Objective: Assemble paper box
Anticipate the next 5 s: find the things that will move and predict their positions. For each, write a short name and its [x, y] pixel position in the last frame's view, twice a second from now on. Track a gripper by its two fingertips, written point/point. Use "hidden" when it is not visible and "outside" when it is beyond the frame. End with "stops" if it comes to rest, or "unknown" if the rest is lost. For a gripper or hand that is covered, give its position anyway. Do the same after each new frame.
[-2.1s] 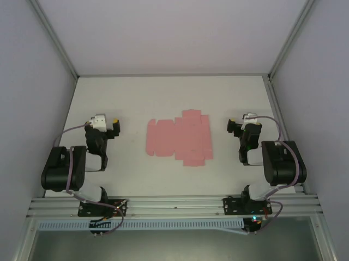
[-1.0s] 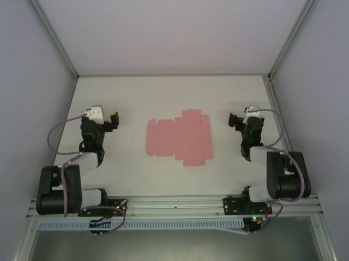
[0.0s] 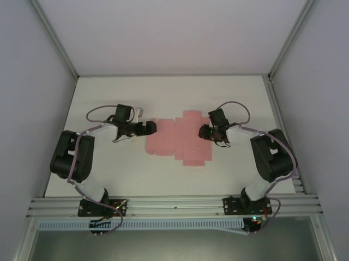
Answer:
pink paper box: [180, 138] [180, 136] [180, 128] [183, 112] [186, 102] [187, 99] [181, 116] [175, 127] [174, 131] stops
robot's left gripper: [141, 130]/[155, 128] [151, 134]/[161, 131] [159, 129]/[160, 129] [160, 106]/[160, 106] [158, 104]/[158, 104] [157, 103]/[158, 104] [140, 114]/[154, 113] [133, 115]/[149, 114] [130, 106]/[147, 105] [136, 114]/[153, 114] [144, 113]/[161, 114]
robot's right gripper: [201, 133]/[207, 135] [201, 131]/[205, 132] [200, 129]/[206, 132] [214, 111]/[227, 112] [211, 114]/[217, 112] [213, 114]/[213, 114] [204, 127]/[204, 127] [199, 122]/[199, 122] [188, 115]/[188, 115] [187, 115]/[187, 115] [188, 118]/[189, 118]

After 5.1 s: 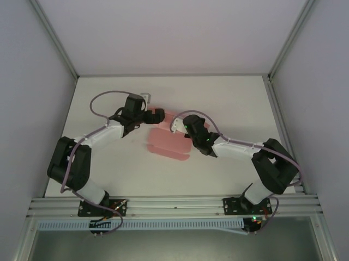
pink paper box: [174, 133] [166, 127] [166, 129] [167, 129] [168, 129] [169, 133] [171, 135] [173, 135] [174, 136] [175, 136] [177, 137]
robot's left gripper: [145, 112]/[162, 112] [133, 119]/[145, 118] [144, 112]/[148, 112] [146, 111]/[147, 112] [155, 115]/[155, 115] [166, 122]/[166, 122] [154, 118]/[167, 125] [123, 109]/[140, 109] [128, 114]/[142, 111] [145, 121]/[157, 122] [148, 130]/[159, 132]
robot's right gripper: [189, 118]/[189, 118] [192, 111]/[192, 111] [191, 118]/[191, 118] [191, 116]/[191, 116] [193, 117]/[193, 117] [191, 121]/[191, 121] [189, 120]/[189, 120] [185, 117]/[185, 117] stops

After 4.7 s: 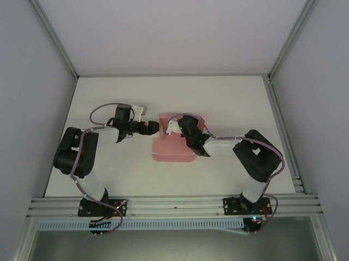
pink paper box: [177, 137] [177, 138] [178, 138] [177, 138] [175, 137] [172, 135] [163, 128] [162, 122] [162, 122] [161, 120] [159, 117]
robot's left gripper: [148, 124]/[160, 126] [148, 131]/[159, 134] [154, 125]/[163, 129] [160, 123]/[164, 125] [161, 121]/[161, 121] [159, 119]/[159, 119] [146, 115]/[146, 115] [145, 107]/[145, 107] [146, 108]/[146, 108] [142, 105]/[142, 105] [143, 105]/[143, 105]
robot's right gripper: [185, 116]/[185, 116] [186, 118]/[186, 118] [186, 119]/[186, 119] [187, 119]/[187, 119] [186, 119]/[186, 119] [184, 120]/[184, 120] [181, 120]/[192, 105] [190, 96]/[212, 86] [179, 105]/[198, 97] [184, 107]/[204, 102] [194, 114]/[214, 113]

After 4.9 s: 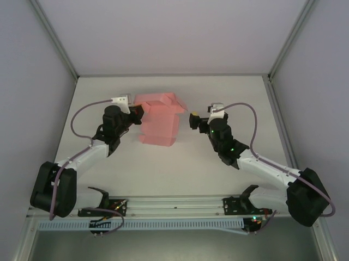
pink paper box: [159, 117] [161, 117] [162, 118] [163, 118] [163, 117] [164, 117] [164, 118] [165, 118] [164, 120] [163, 122] [162, 123]
robot's left gripper: [142, 105]/[142, 105] [145, 107]/[145, 107] [146, 107]/[146, 107] [148, 106]/[148, 106] [149, 108]/[149, 108] [150, 107]/[150, 107] [152, 107]/[152, 107] [152, 109]/[152, 109] stops
robot's right gripper: [194, 112]/[215, 111] [186, 110]/[206, 107] [179, 109]/[198, 105] [185, 113]/[204, 106] [185, 113]/[205, 104] [189, 109]/[211, 101] [195, 101]/[213, 102] [184, 108]/[196, 111] [183, 110]/[197, 112] [204, 105]/[222, 106] [185, 114]/[197, 110]

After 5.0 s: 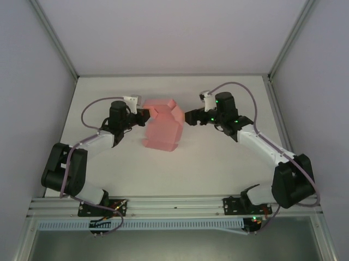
pink paper box: [162, 123] [162, 123] [161, 123] [161, 123] [162, 121] [164, 118] [167, 115] [168, 115] [161, 120] [156, 128] [156, 133]
robot's left gripper: [150, 110]/[150, 110] [150, 111]/[150, 111] [149, 110]/[149, 110] [149, 111]/[149, 111] [149, 110]/[149, 110] [151, 109]/[151, 109] [148, 107]/[148, 107] [153, 107]/[153, 107] [151, 106]/[151, 106] [160, 115]/[160, 115] [167, 122]/[166, 127]
robot's right gripper: [184, 114]/[197, 110] [170, 116]/[182, 111] [181, 117]/[192, 109] [178, 113]/[186, 106] [171, 114]/[177, 108] [183, 99]/[183, 99] [186, 99]/[186, 99] [185, 101]/[197, 98] [180, 100]/[199, 94] [211, 116]/[230, 121] [214, 123]/[233, 128]

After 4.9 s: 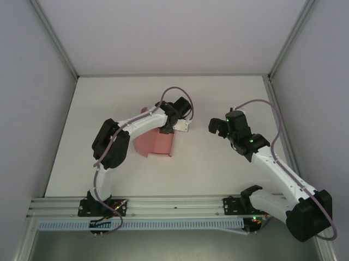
pink paper box: [155, 133] [159, 134] [162, 134] [165, 132] [167, 116] [169, 105] [171, 101] [172, 99] [169, 105] [162, 117] [166, 138]
robot's left gripper: [166, 123]/[166, 125] [170, 116]/[170, 126] [169, 117]/[168, 126] [169, 125]/[168, 131] [168, 110]/[168, 110] [159, 79]/[159, 79] [159, 82]/[159, 82] [158, 77]/[158, 77] [165, 78]/[165, 78] [162, 102]/[162, 102] [171, 128]/[171, 130]
robot's right gripper: [214, 122]/[233, 127] [213, 124]/[232, 128] [209, 125]/[228, 128] [207, 126]/[226, 129] [207, 122]/[225, 126] [185, 106]/[200, 109] [189, 96]/[190, 96] [191, 95]/[191, 95] [192, 95]/[198, 97] [182, 113]/[199, 113] [203, 122]/[219, 124]

